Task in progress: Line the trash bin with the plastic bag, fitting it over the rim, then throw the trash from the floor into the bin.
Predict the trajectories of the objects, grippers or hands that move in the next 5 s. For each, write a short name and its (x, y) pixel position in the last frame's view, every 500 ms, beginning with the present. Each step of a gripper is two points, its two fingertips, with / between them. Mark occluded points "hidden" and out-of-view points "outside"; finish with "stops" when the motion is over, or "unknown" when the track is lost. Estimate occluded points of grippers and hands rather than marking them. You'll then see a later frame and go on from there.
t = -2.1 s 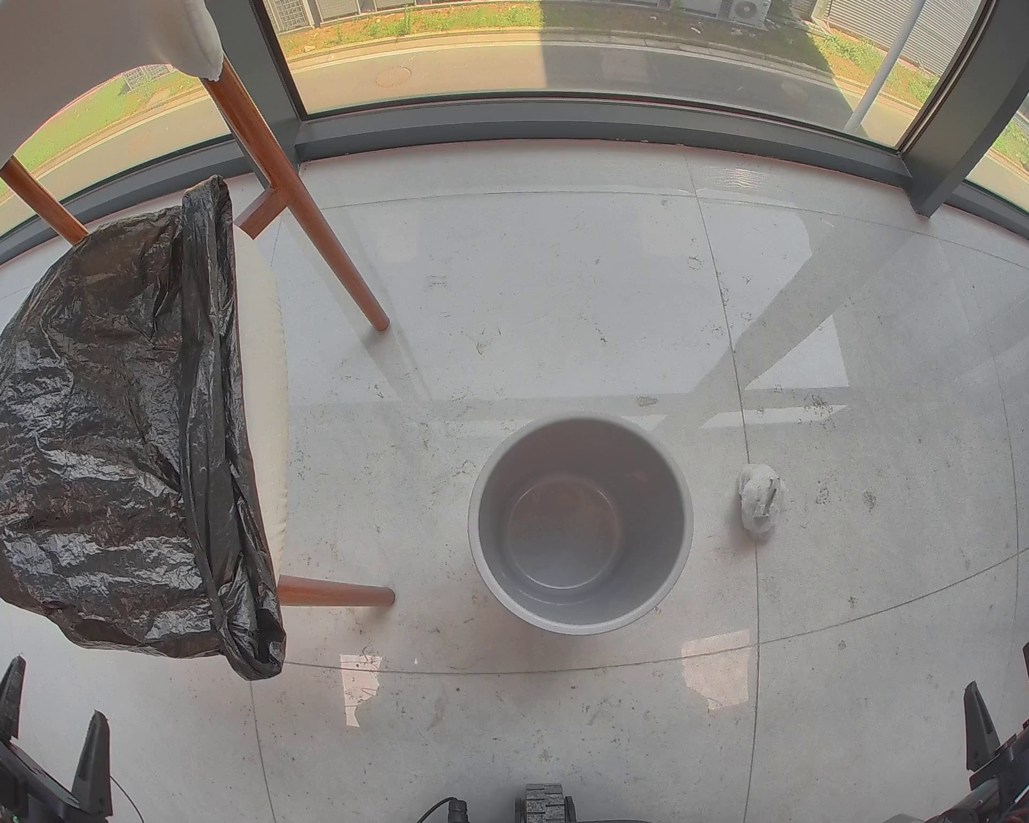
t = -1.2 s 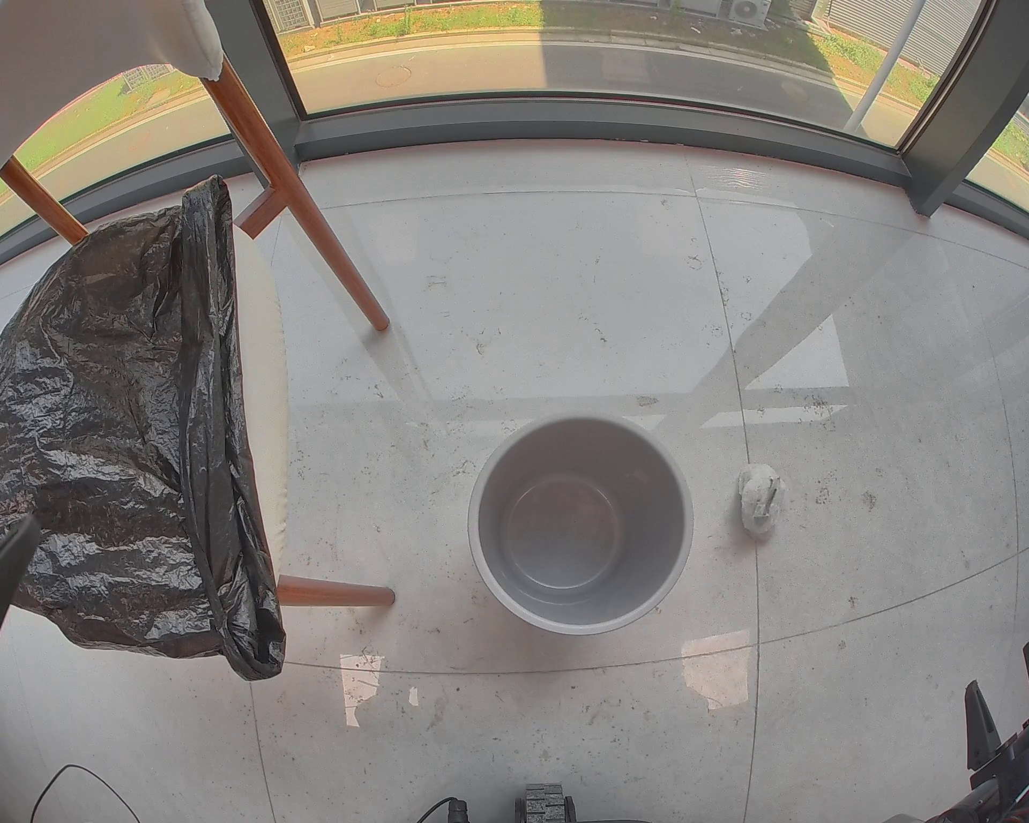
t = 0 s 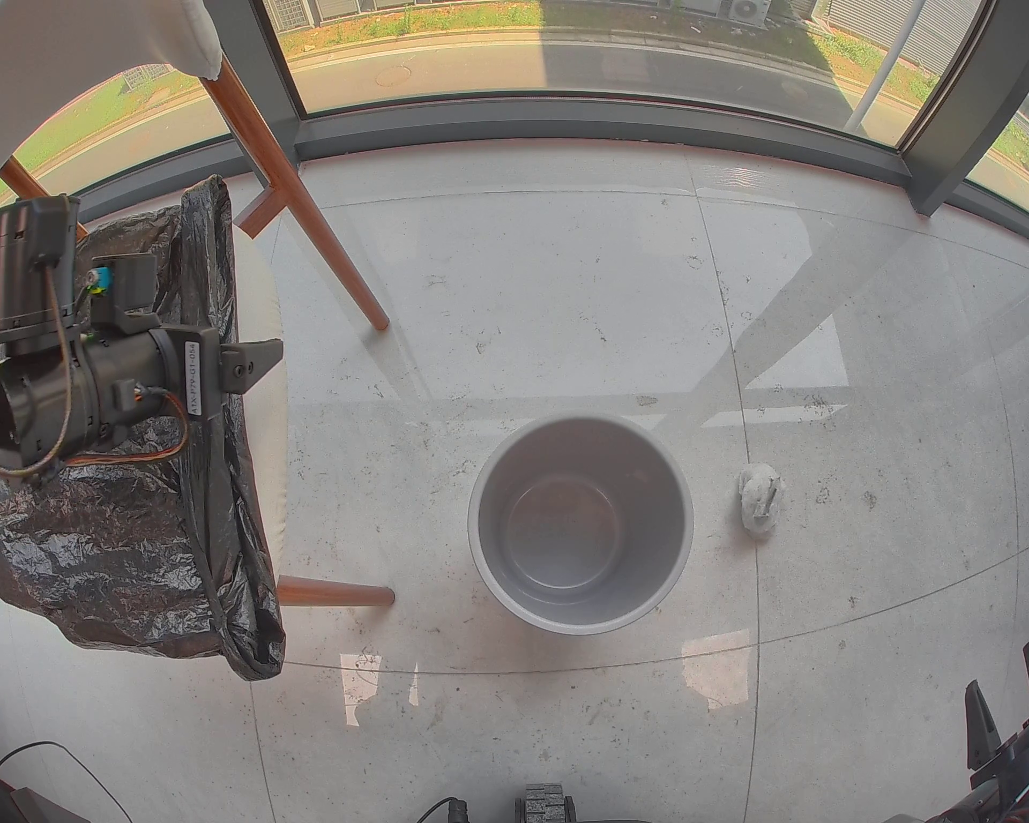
black plastic bag: (135, 440) (136, 441) (140, 443) (142, 444) (145, 440) (164, 434) (186, 471) (280, 487) (471, 485) (571, 490) (671, 496)
robot's left gripper: (177, 340)/(273, 349) (175, 349)/(274, 357) (219, 370)/(228, 371) (224, 389)/(232, 390) (230, 355)/(235, 354) (210, 262)/(213, 256) (191, 225)/(189, 213) (289, 147)/(285, 133) (624, 189)/(630, 177) (745, 255)/(754, 247) (829, 331)/(836, 327)

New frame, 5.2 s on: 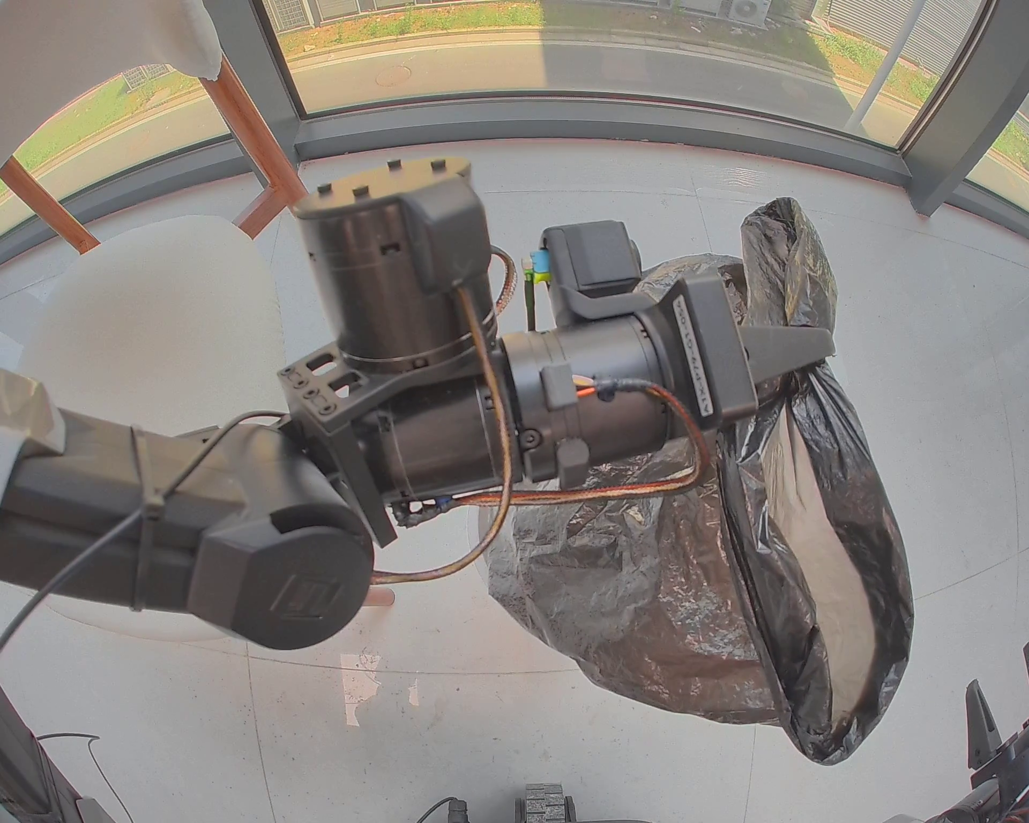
black plastic bag: (711, 498) (664, 501) (651, 526) (652, 540) (653, 541) (638, 542) (620, 542) (602, 542) (594, 536) (585, 532) (568, 547)
robot's left gripper: (815, 339)/(822, 335) (742, 354)/(747, 352) (713, 471)/(717, 471) (739, 484)/(744, 484) (729, 487)/(734, 486) (702, 451)/(707, 450) (664, 491)/(670, 489) (659, 463)/(666, 462) (682, 453)/(690, 454) (663, 459)/(671, 461) (635, 510)/(642, 515)
robot's right gripper: (972, 686)/(1025, 651) (972, 686)/(1025, 651) (972, 686)/(1025, 651) (972, 686)/(1025, 651) (972, 686)/(1025, 651) (972, 686)/(1025, 652) (975, 682)/(1027, 651) (978, 679)/outside (1000, 651)/outside (1008, 560)/(991, 552) (848, 477)/(867, 508)

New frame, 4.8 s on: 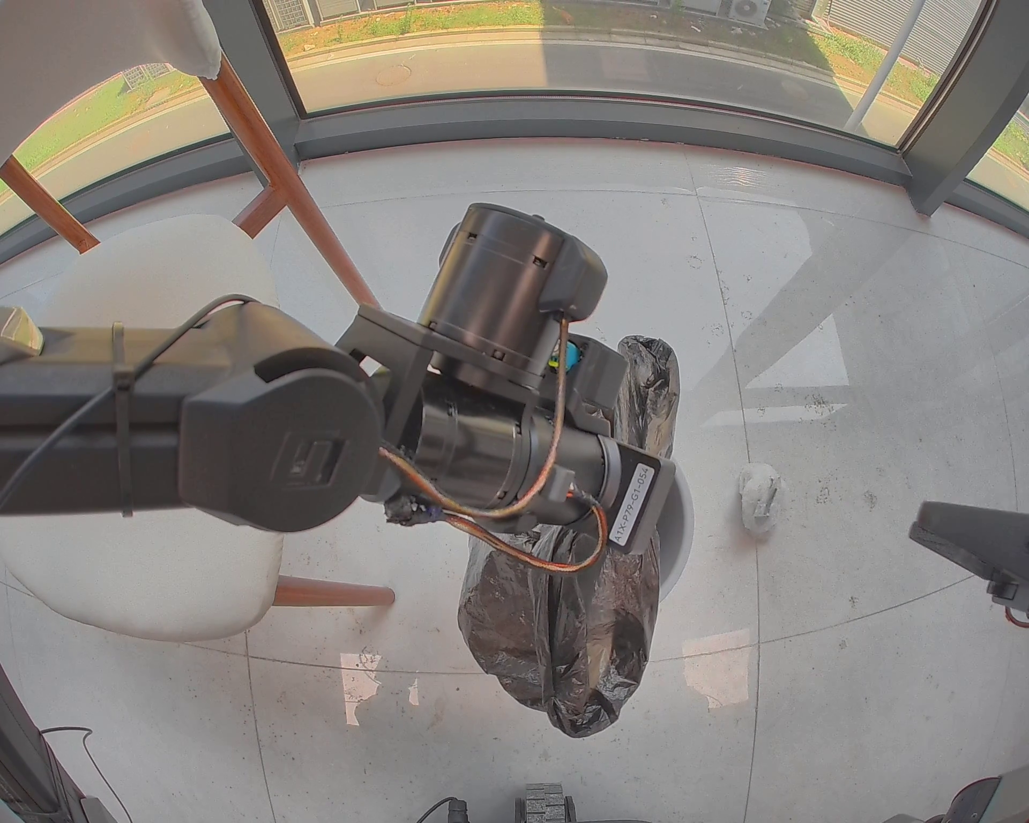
black plastic bag: (571, 538) (564, 561) (568, 569) (570, 568) (573, 567) (576, 565) (583, 554) (597, 533) (597, 537) (616, 538) (635, 538)
robot's left gripper: (643, 487)/(651, 490) (632, 552)/(638, 558) (637, 568)/(644, 573) (636, 564)/(643, 570) (636, 563)/(643, 569) (631, 559)/(638, 565) (598, 527)/(683, 596) (571, 561)/(658, 631) (534, 548)/(618, 609) (580, 590)/(585, 593) (630, 527)/(635, 528)
robot's right gripper: (920, 519)/(914, 534) (774, 424)/(825, 476) (688, 472)/(757, 513) (657, 512)/(732, 544) (647, 527)/(680, 538) (661, 535)/(664, 536) (676, 530)/(679, 531) (679, 515)/(682, 516) (678, 521)/(681, 522) (688, 518)/(691, 520) (759, 551)/(762, 551)

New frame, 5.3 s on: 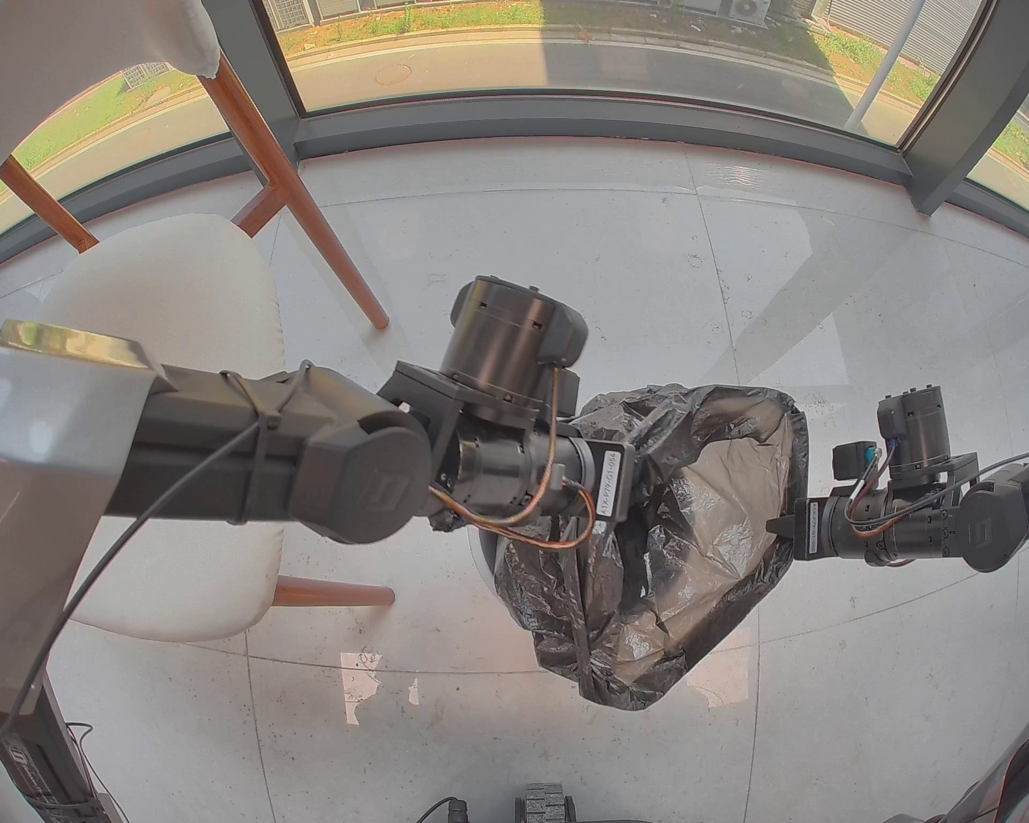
black plastic bag: (646, 538) (629, 516) (609, 498) (590, 490) (584, 501) (587, 510) (588, 511) (588, 511) (587, 510) (579, 510) (572, 511)
robot's left gripper: (605, 477)/(610, 477) (526, 425)/(531, 426) (508, 400)/(513, 401) (495, 388)/(500, 389) (456, 410)/(466, 412) (393, 446)/(490, 475) (446, 525)/(542, 567) (475, 541)/(567, 576) (498, 547)/(558, 568) (487, 542)/(491, 544) (433, 540)/(464, 549)
robot's right gripper: (769, 530)/(772, 530) (764, 524)/(767, 524) (747, 479)/(749, 479) (710, 492)/(768, 486) (722, 518)/(781, 509) stops

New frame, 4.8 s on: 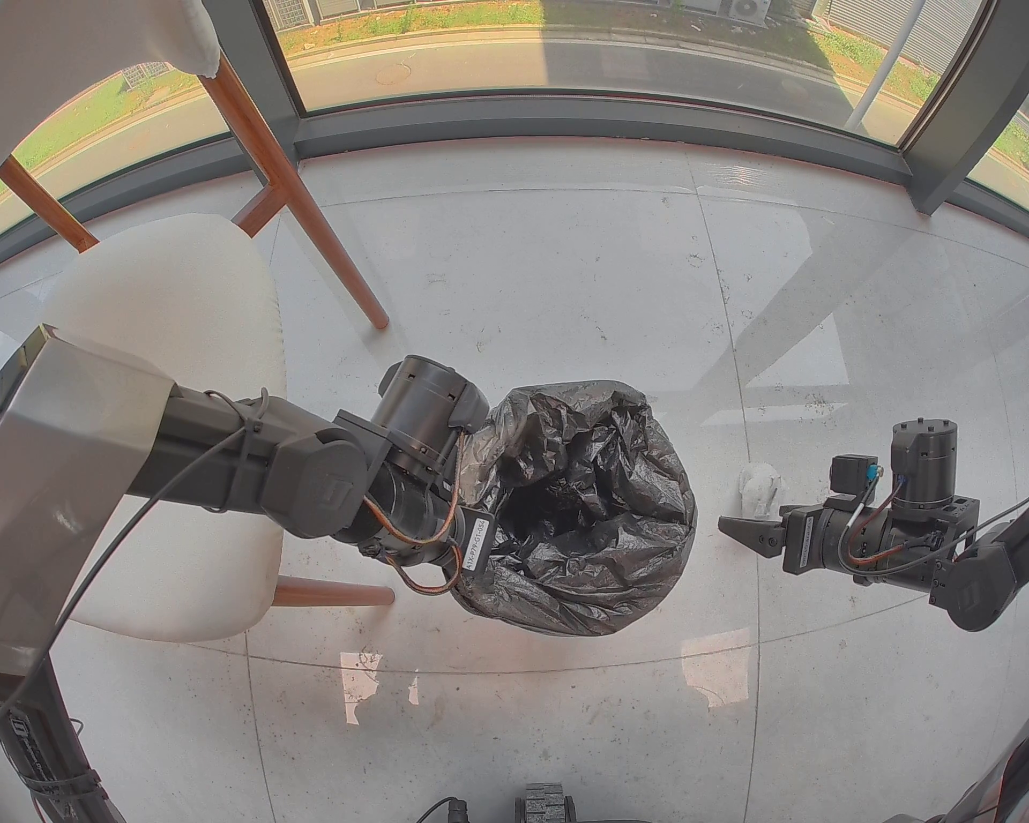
black plastic bag: (572, 510) (573, 513) (574, 514) (573, 514) (570, 513) (568, 511) (526, 510) (516, 507) stops
crumpled white trash: (759, 498) (759, 498) (759, 498) (758, 498) (757, 496) (756, 495) (730, 493) (723, 489) (723, 489) (702, 467) (645, 456)
robot's left gripper: (454, 541)/(458, 542) (394, 552)/(481, 583) (370, 540)/(457, 570) (363, 526)/(449, 555) (448, 477)/(545, 510) (449, 390)/(559, 414) (437, 316)/(552, 329) (415, 326)/(533, 338) (390, 326)/(508, 332) (385, 322)/(502, 327) (381, 313)/(498, 316)
robot's right gripper: (722, 527)/(781, 516) (725, 525)/(783, 515) (776, 489)/(831, 488) (785, 487)/(840, 486) (810, 483)/(862, 488) (804, 478)/(855, 485) (764, 480)/(816, 486) (711, 493)/(764, 496) (718, 495)/(723, 495) (742, 443)/(747, 444) (632, 463)/(638, 465)

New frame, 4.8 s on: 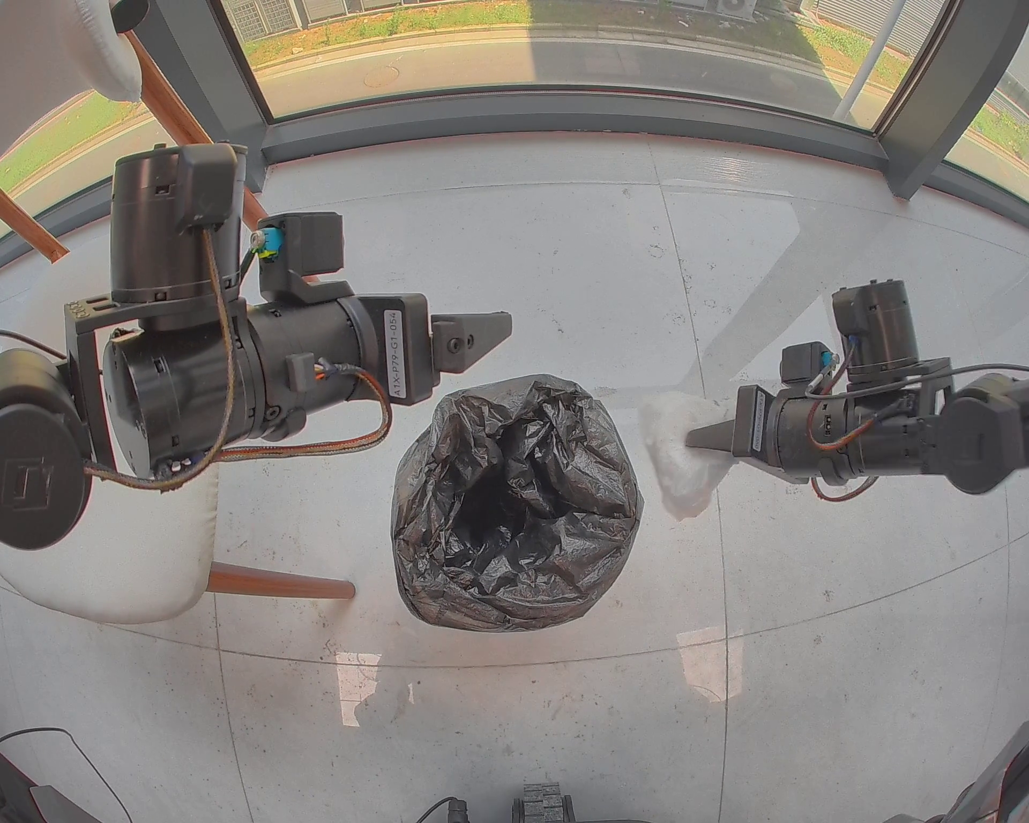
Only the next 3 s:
crumpled white trash: (687, 450) (582, 465) (524, 500) (508, 535) stops
robot's left gripper: (382, 318)/(499, 322) (376, 296)/(492, 295) (372, 292)/(487, 289) (350, 289)/(464, 284) (178, 307)/(268, 286) (41, 527)/(105, 527) (59, 683)/(124, 717)
robot's right gripper: (689, 445)/(694, 447) (565, 482)/(571, 484) (503, 480)/(569, 494) (674, 411)/(739, 449) (940, 406)/(974, 457) (999, 570)/outside (963, 683)/(1019, 652)

